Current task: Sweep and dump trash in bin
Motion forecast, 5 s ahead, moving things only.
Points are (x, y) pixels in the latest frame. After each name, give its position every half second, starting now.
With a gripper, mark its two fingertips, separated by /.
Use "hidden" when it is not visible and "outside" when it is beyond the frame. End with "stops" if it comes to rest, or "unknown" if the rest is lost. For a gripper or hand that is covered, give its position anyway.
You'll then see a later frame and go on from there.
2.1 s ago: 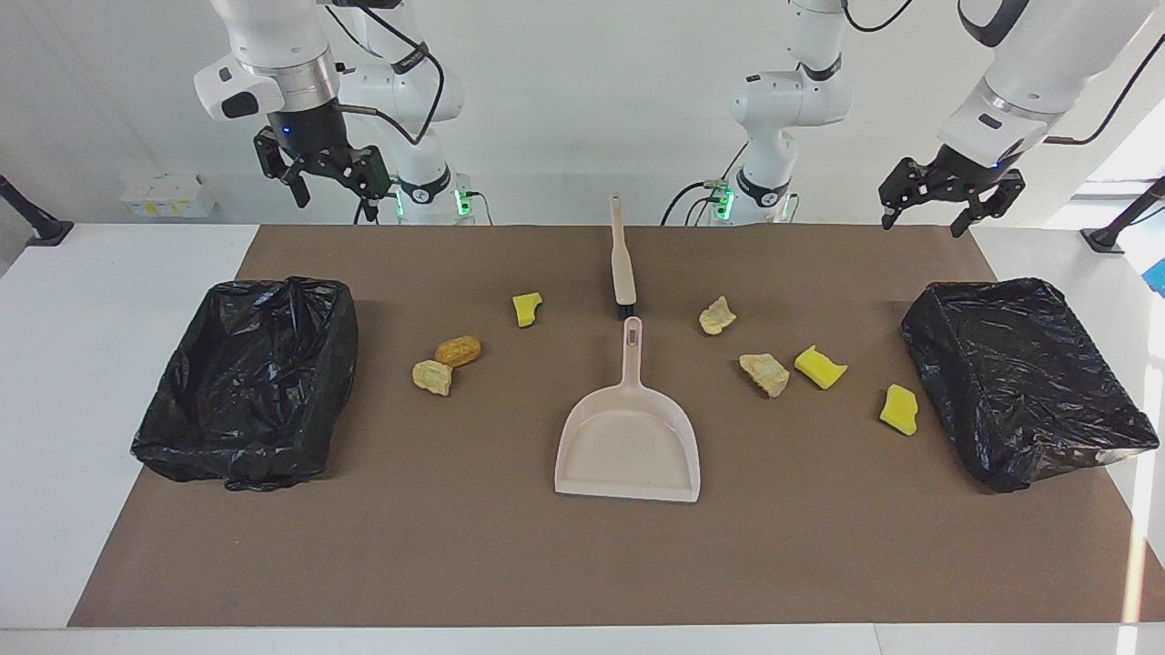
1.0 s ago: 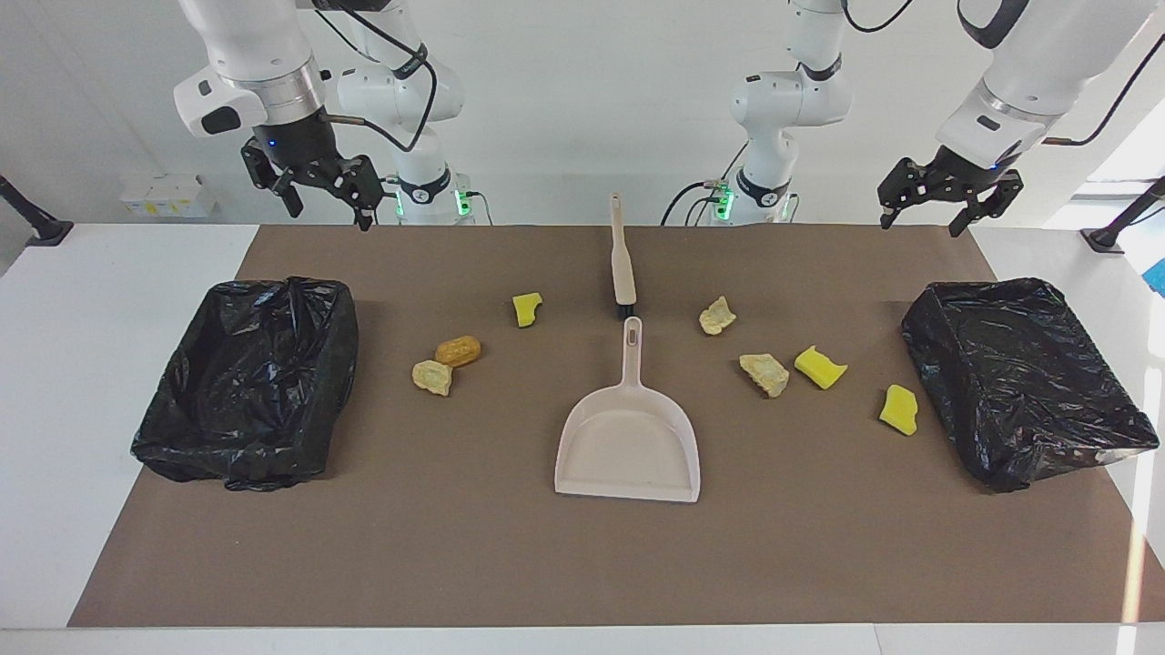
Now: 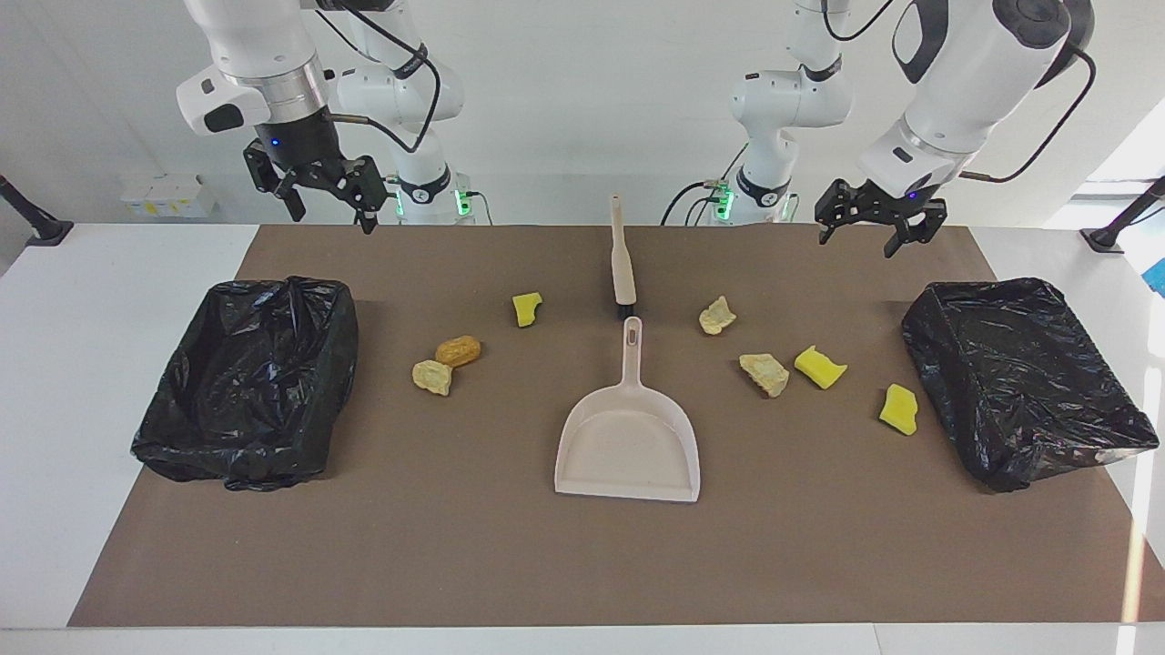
beige hand brush: (623, 266) (623, 266) (623, 266) (623, 266) (623, 266) hidden hidden hidden hidden hidden (715, 291)
robot's left gripper: (825, 241)/(885, 252) (762, 259)/(818, 267) (688, 254)/(739, 260) (624, 254)/(668, 260) (596, 230)/(637, 237) (598, 226)/(636, 232) (601, 227)/(634, 232) (603, 229)/(631, 233) (613, 232)/(625, 233) (631, 228)/(643, 228) (685, 242)/(697, 240)
robot's right gripper: (302, 217)/(367, 229) (318, 227)/(382, 235) (369, 252)/(433, 256) (448, 287)/(511, 289) (549, 332)/(608, 332) (601, 345)/(656, 344) (614, 358)/(653, 356) (619, 358)/(641, 356) (621, 356)/(638, 355) (608, 351)/(624, 349) (592, 348)/(619, 343)

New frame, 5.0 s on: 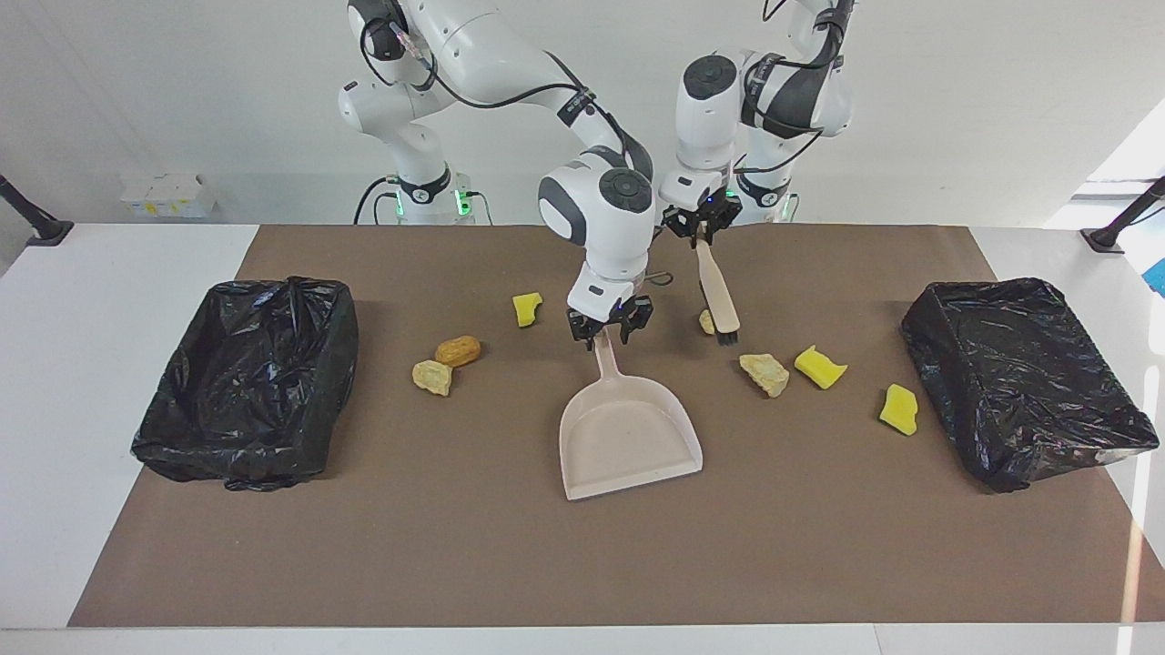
pale pink dustpan: (626, 428) (628, 427) (628, 426) (626, 402) (628, 373) (627, 358) (623, 346) (618, 340) stops
beige hand brush: (715, 291) (778, 317) (857, 343) (913, 376) (933, 403) (885, 405) (812, 392) (847, 378) (848, 367) (786, 357) (711, 342)
large tan chunk: (764, 373) (764, 373) (764, 373) (764, 373) (764, 373) (764, 373) (748, 371) (742, 369) (743, 369) (723, 368) (664, 357)
yellow sponge piece: (819, 368) (819, 368) (819, 368) (819, 368) (819, 368) (811, 364) (773, 350) (755, 343) (755, 342) (734, 341) (676, 331)
yellow sponge piece: (899, 409) (899, 409) (899, 409) (899, 409) (901, 407) (862, 397) (790, 382) (781, 380) (786, 381) (757, 379) (690, 368)
robot's left gripper: (691, 245)/(704, 243) (746, 264)/(759, 262) (836, 290)/(851, 289) (896, 328)/(911, 328) (925, 358)/(940, 358) (878, 357)/(893, 359) (807, 337)/(820, 340) (834, 319)/(849, 321) (847, 312)/(861, 312) (777, 306)/(790, 307) (690, 295)/(702, 297)
robot's right gripper: (591, 348)/(621, 342) (594, 346)/(619, 342) (595, 347)/(612, 344) (566, 326)/(581, 320) (554, 325)/(564, 314) (547, 327)/(552, 315) (546, 328)/(548, 316) (538, 333)/(538, 320) stops

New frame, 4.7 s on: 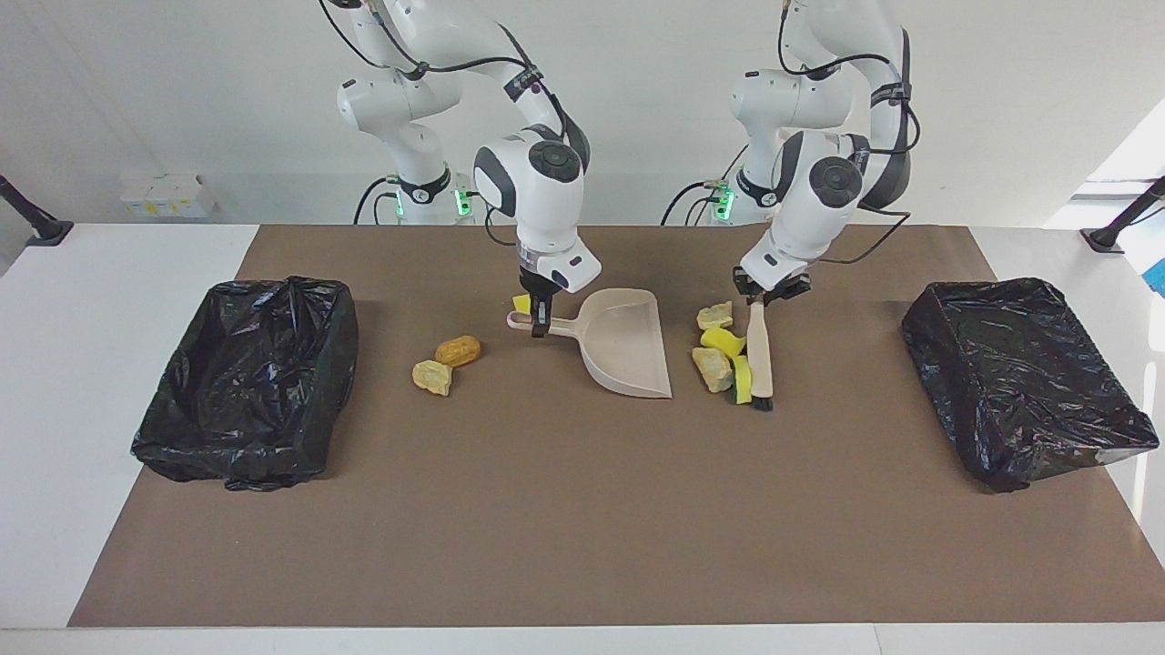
pale pink dustpan: (615, 338) (618, 338) (620, 338) (621, 338) (621, 338) (621, 338) (621, 338) (614, 343) (606, 348) (600, 350) (579, 348)
beige hand brush: (759, 353) (688, 336) (674, 313) (714, 286) (713, 286) (661, 296) (675, 310) (717, 324) (762, 339) (794, 349) (790, 349)
small tan chunk: (715, 317) (709, 318) (706, 318) (706, 318) (696, 323) (650, 334) (650, 338) (644, 343) (638, 348) (633, 351) (615, 351)
large tan chunk: (712, 368) (640, 352) (606, 344) (610, 344) (610, 344) (605, 344) (604, 344) (597, 348) (589, 353) (581, 355) (559, 355)
yellow sponge piece: (723, 340) (654, 327) (619, 319) (621, 318) (621, 318) (612, 318) (612, 318) (607, 322) (601, 326) (596, 327) (576, 326)
yellow sponge piece: (741, 378) (666, 363) (636, 355) (644, 355) (644, 355) (634, 355) (632, 355) (625, 360) (617, 365) (610, 368) (590, 368)
robot's left gripper: (748, 303)/(761, 304) (663, 290)/(675, 292) (652, 269)/(665, 269) (699, 232)/(710, 227) (681, 251)/(691, 247) (637, 259)/(648, 258) (648, 271)/(659, 269) (695, 290)/(706, 288) (766, 302)/(778, 301) stops
robot's right gripper: (538, 336)/(538, 323) (540, 336)/(540, 323) (541, 335)/(541, 322) (542, 335)/(541, 322) (542, 335)/(541, 322) (542, 335)/(542, 322) (542, 336)/(541, 323) (540, 337)/(540, 324) (527, 342)/(528, 329) (514, 339)/(516, 326) (492, 337)/(494, 323)

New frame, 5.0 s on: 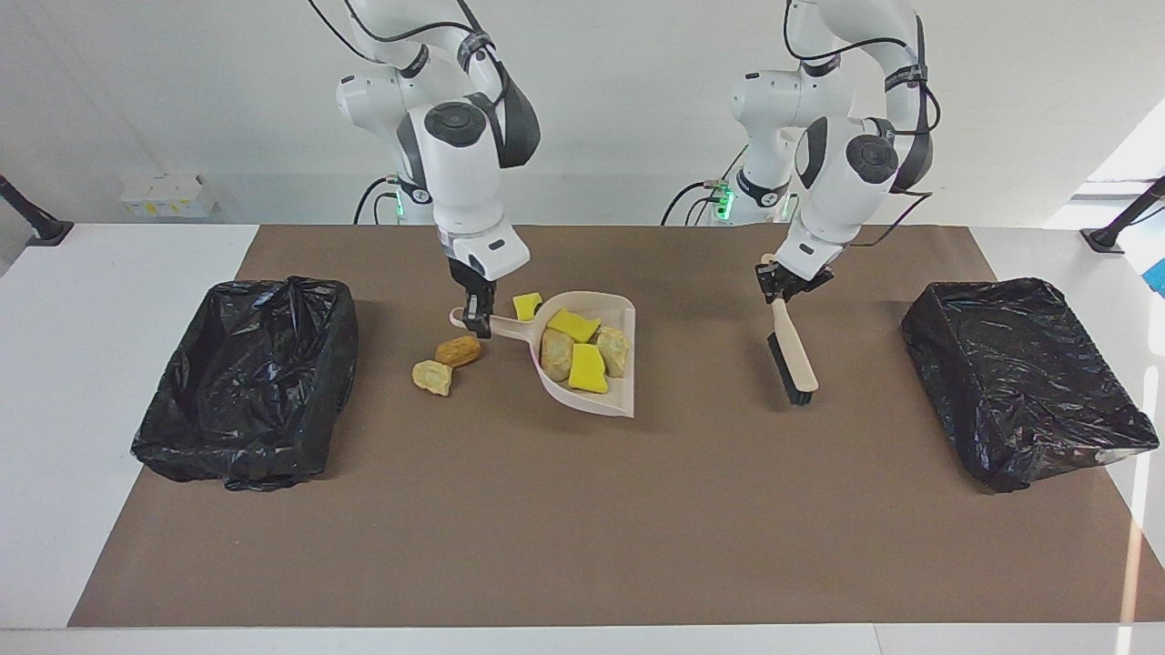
pale pink dustpan: (577, 348) (497, 332) (373, 325) (276, 321) (203, 322) (182, 328) (173, 322) (146, 307) (163, 314) (253, 349) (385, 400)
beige hand brush: (790, 349) (788, 349) (720, 324) (679, 304) (651, 290) stops
small tan chunk: (613, 351) (535, 332) (412, 325) (316, 322) (247, 325) (254, 348) (261, 356) (257, 355) (257, 355) hidden (257, 355)
large tan chunk: (557, 355) (474, 338) (349, 328) (248, 321) (176, 321) (201, 336) (236, 344) (225, 350) stops
yellow sponge piece: (573, 326) (497, 307) (377, 300) (282, 296) (212, 296) (225, 307) (257, 312) (254, 319) stops
yellow sponge piece: (588, 368) (505, 354) (375, 348) (274, 344) (204, 347) (224, 372) (239, 387) (232, 386) stops
robot's left gripper: (769, 301)/(782, 301) (768, 301)/(780, 301) (697, 274)/(709, 274) (642, 247)/(654, 247) (636, 249)/(648, 249) (629, 253)/(659, 252) (672, 282)/(715, 281) (741, 319)/(785, 314) (800, 341)/(849, 343) (837, 307)/(891, 308) (864, 259)/(923, 261)
robot's right gripper: (485, 336)/(488, 322) (391, 317)/(397, 302) (259, 304)/(269, 289) (129, 279)/(142, 266) (78, 285)/(91, 271) (58, 282)/(71, 267) (58, 277)/(68, 260) (23, 251)/(35, 235) (20, 234)/(35, 220) (146, 275)/(165, 264) (330, 306)/(350, 301)

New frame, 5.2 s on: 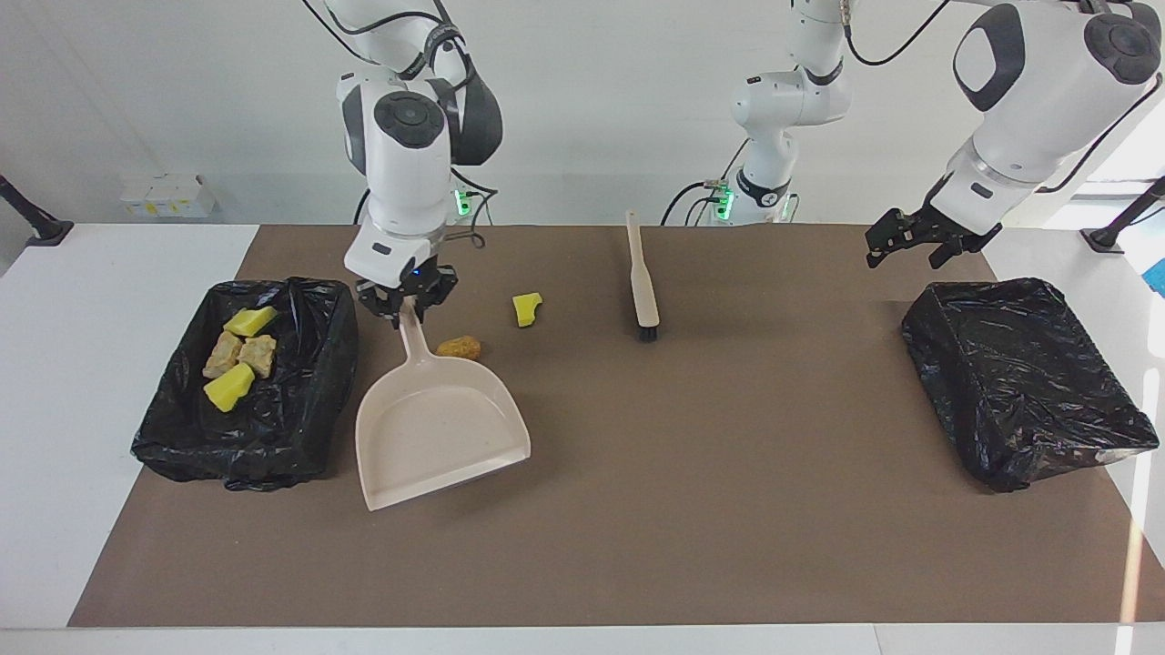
pale pink dustpan: (437, 420) (527, 430) (620, 455) (674, 429) (669, 436) stops
robot's left gripper: (874, 262)/(932, 262) (878, 263)/(936, 262) (884, 273)/(945, 273) (886, 254)/(951, 254) (887, 254)/(952, 254) (889, 254)/(954, 254) (888, 254)/(953, 254) (886, 253)/(952, 256) (886, 253)/(952, 256) (874, 263)/(940, 268) (846, 300)/(913, 308)
robot's right gripper: (394, 324)/(414, 319) (504, 335)/(523, 333) (605, 361)/(623, 361) (656, 343)/(673, 342) (644, 352)/(661, 351) (631, 353)/(656, 351) (571, 331)/(628, 329) (572, 279)/(628, 277) (608, 242)/(657, 238) (611, 236)/(654, 235) (617, 241)/(639, 240)

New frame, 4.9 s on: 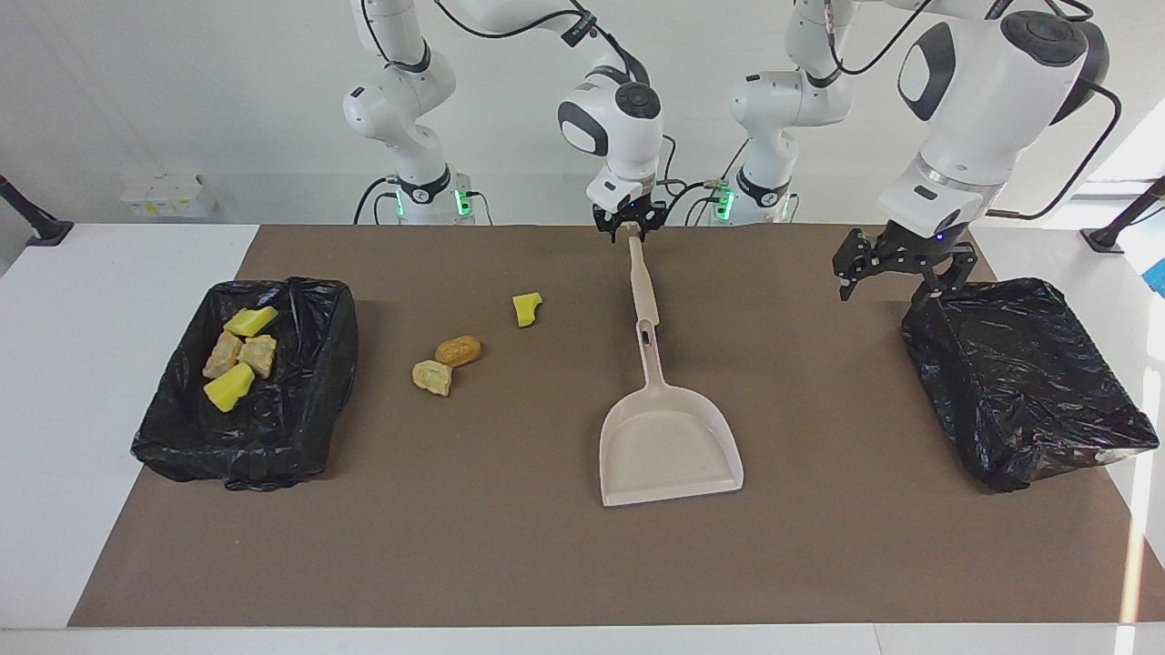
pale pink dustpan: (668, 437) (668, 437) (668, 437) (668, 437) (668, 437) (668, 437) (666, 437) (661, 437) (661, 439) (684, 455) (746, 461)
beige hand brush: (643, 287) (643, 286) (636, 286) (628, 290) (588, 283) (540, 273) (519, 266) (553, 266) (564, 268) (546, 278) (517, 296)
small yellow sponge piece: (526, 307) (526, 307) (526, 307) (526, 307) (526, 307) (526, 307) (526, 307) (526, 307) (526, 307) (523, 312) (505, 331)
robot's left gripper: (848, 295)/(915, 303) (844, 303)/(910, 312) (836, 311)/(901, 320) (782, 332)/(843, 344) (697, 362)/(753, 370) (633, 364)/(684, 366) (629, 361)/(662, 360) (632, 362)/(661, 361) (639, 362)/(656, 361) (669, 374)/(687, 375) (759, 384)/(778, 388)
robot's right gripper: (614, 240)/(643, 239) (617, 241)/(639, 240) (623, 242)/(635, 241) (626, 243)/(638, 242) (571, 233)/(585, 235) (529, 227)/(541, 232) (562, 214)/(573, 219) (561, 213)/(573, 213) (532, 221)/(543, 216) (509, 234)/(520, 229) (487, 254)/(499, 251)

